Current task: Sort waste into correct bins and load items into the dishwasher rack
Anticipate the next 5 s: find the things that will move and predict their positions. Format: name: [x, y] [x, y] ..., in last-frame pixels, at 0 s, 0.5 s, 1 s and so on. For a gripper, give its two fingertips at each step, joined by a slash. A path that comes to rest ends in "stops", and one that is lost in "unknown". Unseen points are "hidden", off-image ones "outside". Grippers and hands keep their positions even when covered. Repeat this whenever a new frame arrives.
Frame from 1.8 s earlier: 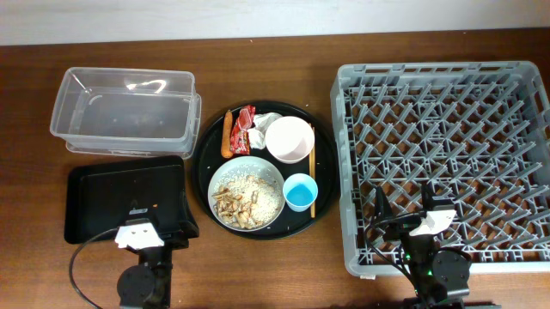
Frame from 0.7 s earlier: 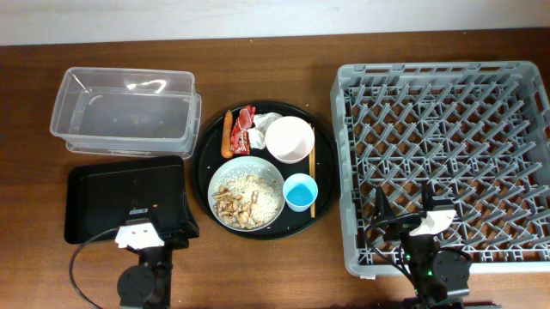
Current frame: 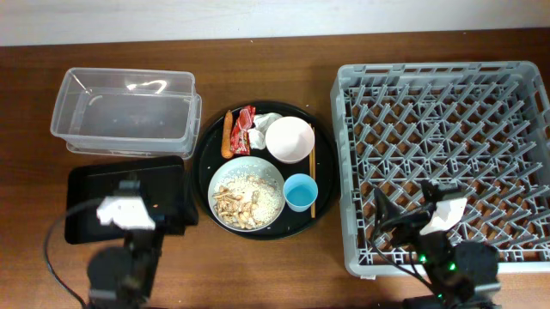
blue cup: [300, 191] [300, 191] [300, 191] [303, 193] [290, 179] [277, 151] [267, 125] [264, 123] [268, 127] [272, 129] [277, 132]
wooden chopstick: [313, 171] [313, 171] [313, 171] [313, 171] [323, 169] stops
robot's left gripper: [134, 178]/[184, 178] [183, 131]/[226, 131] [239, 145]/[279, 155] [284, 182]/[299, 189] [282, 188]/[282, 188] [251, 127]/[251, 127] [260, 124]/[260, 124] [255, 123]/[255, 123] [259, 127]/[259, 127] [273, 135]/[273, 135] [269, 131]/[271, 131]
robot's right gripper: [377, 191]/[419, 183] [367, 157]/[409, 156] [363, 154]/[403, 160] [368, 158]/[410, 167] [369, 162]/[410, 172] [338, 149]/[365, 143] [299, 166]/[307, 131] [277, 153]/[290, 121] [290, 137]/[305, 108] [277, 153]/[284, 128] [279, 146]/[286, 129]

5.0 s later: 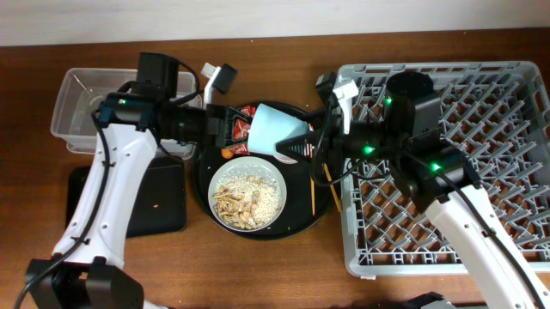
blue cup: [277, 132] [344, 162] [412, 192] [449, 215] [442, 220] stops
pale pink bowl: [290, 139] [290, 139] [290, 139] [290, 139] [290, 139] [290, 139] [288, 141] [326, 107] [431, 103] [449, 107] [446, 110]
robot's left gripper: [269, 131]/[271, 131] [247, 122]/[253, 121] [244, 124]/[253, 123] [244, 124]/[254, 123] [230, 134]/[251, 132] [152, 132]/[202, 127] [147, 135]/[198, 130] stops
robot's right gripper: [279, 146]/[286, 129] [401, 141]/[425, 142] [458, 181]/[479, 198] [437, 194]/[471, 221] [355, 147]/[382, 146] [299, 137]/[324, 135] [311, 142]/[313, 142] [339, 103]/[339, 103] [456, 105]/[456, 105] [458, 117]/[458, 117] [454, 108]/[454, 108]

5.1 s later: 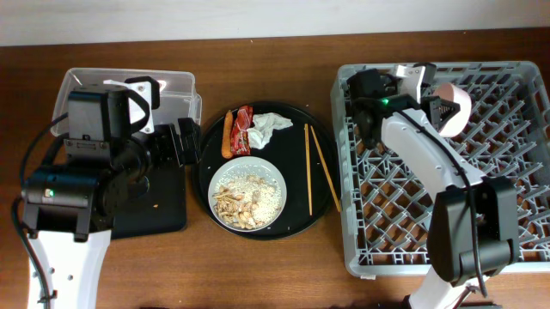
pale pink bowl: [451, 110] [443, 114] [413, 134] [407, 138] [407, 138] [407, 138] [407, 138] [405, 138] stops
wooden chopstick: [326, 168] [326, 168] [326, 168] [326, 168] [326, 168] [328, 163] [332, 151] [338, 147] [345, 150] [352, 152] [353, 153]
robot's right gripper: [457, 108]/[457, 108] [450, 114]/[450, 114] [403, 134]/[425, 126] [313, 144]/[333, 141] [310, 162]/[320, 159] [321, 168]/[324, 167] [323, 154]/[323, 154] [363, 128]/[363, 128] [306, 144]/[325, 139] [295, 160]/[306, 159] [302, 166]/[303, 166]

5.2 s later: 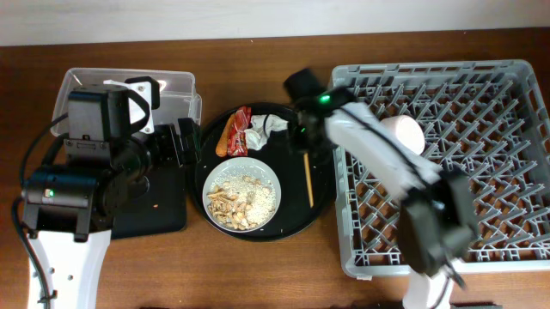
wooden chopstick: [307, 161] [356, 150] [354, 154] stops
crumpled white napkin: [265, 130] [265, 130] [265, 130] [265, 130] [265, 130] [265, 130] [265, 130] [265, 130] [265, 130] [268, 132] [253, 121]
robot's left gripper: [147, 136]/[198, 130] [147, 136]/[198, 130] [147, 136]/[198, 130] [147, 136]/[198, 130] [147, 136]/[198, 130] [147, 136]/[198, 130] [147, 136]/[198, 130] [147, 128]/[198, 122] [231, 114]/[260, 115] [251, 128]/[272, 131] [261, 129]/[261, 129]
robot's right gripper: [304, 149]/[305, 149] [354, 129]/[356, 129] [327, 135]/[369, 126] [384, 178]/[440, 173] [413, 179]/[463, 183] [392, 192]/[433, 193] [390, 186]/[431, 186] stops

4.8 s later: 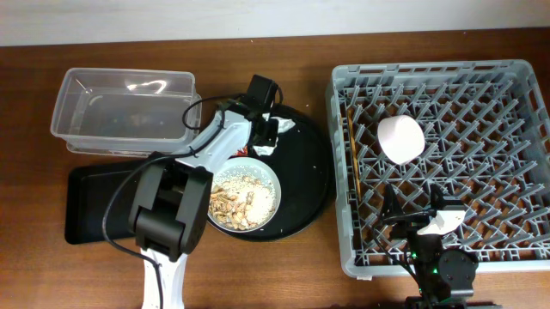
crumpled white napkin: [270, 135] [218, 94] [194, 103] [170, 112] [165, 114] [165, 114] [165, 114] [165, 114] [165, 114] [165, 114] hidden
red wrapper: [239, 131] [239, 131] [239, 131] [239, 131] [241, 133] [220, 112] [187, 112] hidden [173, 114] [173, 114] hidden
carrot: hidden [225, 136] [225, 136] [225, 136] [225, 136] [225, 136] [225, 136] [225, 136] [225, 135] [218, 133] [191, 146]
robot's left gripper: [262, 135]/[262, 135] [207, 86]/[207, 86] [149, 90]/[182, 79] [230, 119]/[255, 122] [240, 135]/[252, 136] [238, 113]/[238, 113] [157, 90]/[176, 85] [214, 120]/[238, 122] [217, 140]/[235, 142] [222, 127]/[228, 128] [170, 147]/[178, 147]

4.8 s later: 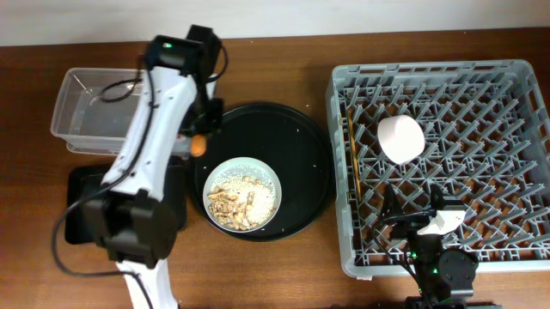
carrot: [201, 132] [177, 167] [153, 203] [152, 203] [151, 203] [151, 203] [151, 203] hidden [151, 203] stops
grey plate: [242, 195] [242, 195] [242, 195] [242, 195] [242, 195] [243, 192] [238, 180] [193, 173] [161, 178] [161, 170] [149, 172]
rice and food scraps: [241, 202] [241, 202] [241, 202] [241, 202] [241, 202] [242, 199] [236, 186] [192, 182] [161, 188] [148, 197] [144, 201]
robot's left gripper: [198, 135]/[206, 136] [153, 186]/[161, 185] [157, 170]/[187, 160] [260, 178]/[290, 189] [271, 209]/[284, 217] [274, 215]/[275, 216] [275, 196]/[275, 196] [236, 177]/[236, 177] [203, 169]/[203, 169] [181, 156]/[181, 156] [149, 160]/[149, 160]

